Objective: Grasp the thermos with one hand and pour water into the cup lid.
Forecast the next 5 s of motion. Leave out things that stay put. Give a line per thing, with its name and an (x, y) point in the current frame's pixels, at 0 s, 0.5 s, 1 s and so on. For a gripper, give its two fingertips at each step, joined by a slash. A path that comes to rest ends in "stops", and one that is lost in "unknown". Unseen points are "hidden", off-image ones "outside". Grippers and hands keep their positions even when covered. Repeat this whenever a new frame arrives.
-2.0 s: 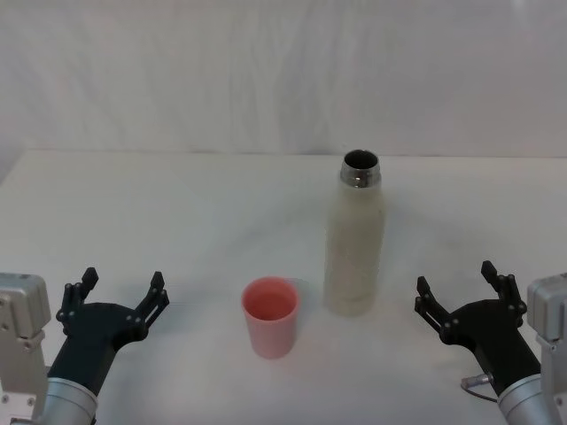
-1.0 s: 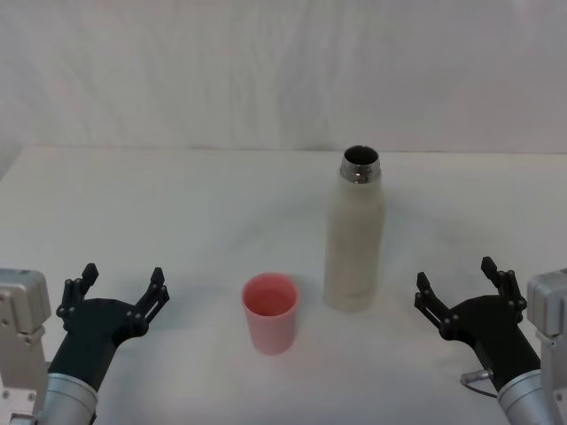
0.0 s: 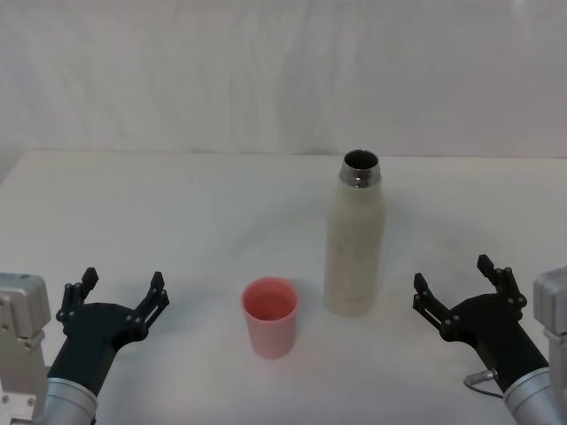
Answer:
robot's right gripper: (421, 277)/(481, 261) (411, 279)/(467, 258) (377, 288)/(428, 262) (361, 284)/(410, 260) (354, 272)/(402, 250) (344, 264)/(392, 243) (336, 256)/(384, 236) (333, 249)/(380, 230) (327, 245)/(374, 226) (323, 243)/(370, 224) (322, 239)/(370, 221)

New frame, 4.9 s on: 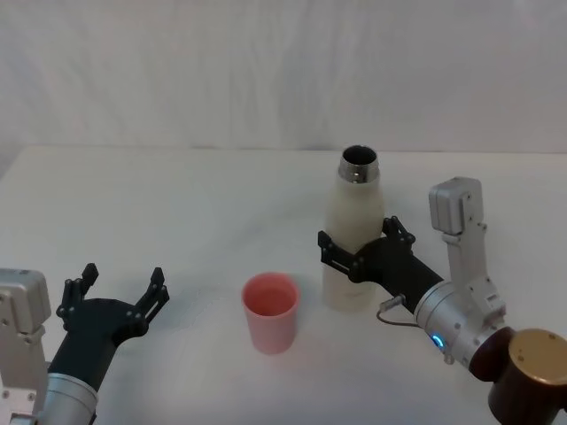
cream thermos bottle: (353, 232) (353, 235) (357, 236) (375, 233) (382, 241) (377, 252) (371, 258) (374, 264) (373, 259) (372, 253) (372, 250)
robot's right gripper: (322, 239)/(370, 221) (323, 239)/(369, 221) (326, 238)/(372, 221) (347, 234)/(396, 211) (351, 252)/(397, 216) (347, 272)/(385, 226) (347, 280)/(378, 229) (353, 288)/(376, 236) (354, 283)/(371, 231) (354, 279)/(368, 228) (355, 277)/(366, 225)

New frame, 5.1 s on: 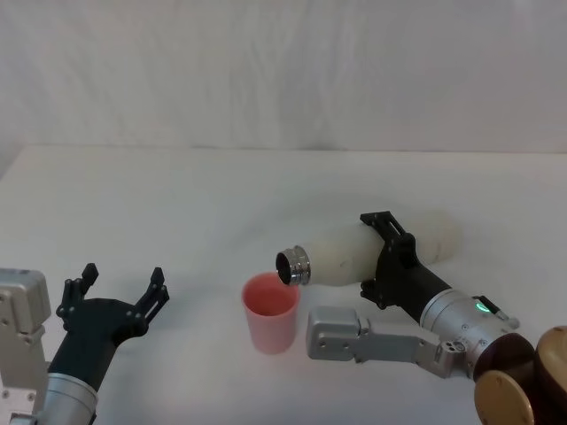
cream thermos bottle: (372, 249) (369, 247) (368, 246) (367, 244) (365, 242) (363, 240) (361, 238) (362, 237) stops
robot's right gripper: (355, 276)/(366, 224) (353, 272)/(362, 221) (354, 271)/(361, 220) (355, 269)/(360, 218) (354, 267)/(358, 216) (351, 265)/(354, 215) (350, 263)/(351, 213) (352, 263)/(352, 213) (352, 264)/(353, 214) (354, 262)/(354, 212) (354, 260)/(354, 210)

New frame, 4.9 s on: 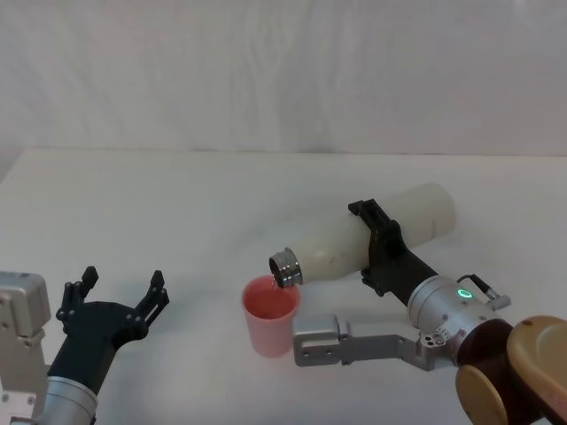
cream thermos bottle: (365, 234) (364, 233) (364, 234) (372, 233) (384, 230) (396, 226) (407, 216) (395, 219) (370, 225) (352, 228) (344, 231)
robot's right gripper: (354, 260)/(354, 210) (354, 259)/(353, 209) (354, 261)/(353, 211) (355, 261)/(355, 210) (361, 260)/(370, 208) (379, 250)/(410, 199) (387, 239)/(435, 200) (361, 227)/(410, 201) (339, 226)/(386, 208) (321, 230)/(367, 212) (313, 235)/(359, 216)

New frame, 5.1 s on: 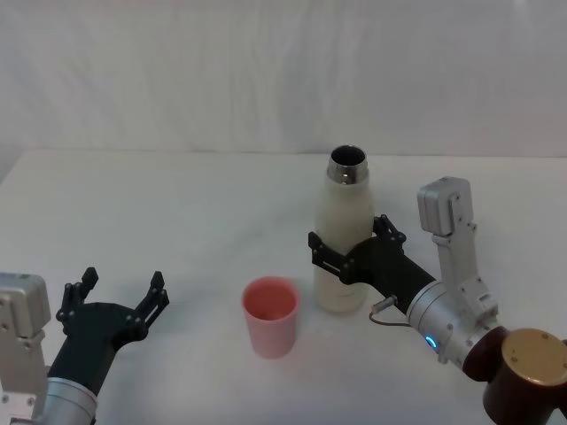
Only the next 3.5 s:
robot's right gripper: (313, 236)/(359, 216) (310, 240)/(356, 220) (311, 242)/(356, 222) (310, 243)/(357, 222) (311, 243)/(358, 222) (320, 251)/(368, 229) (337, 265)/(387, 243) (352, 307)/(402, 284)

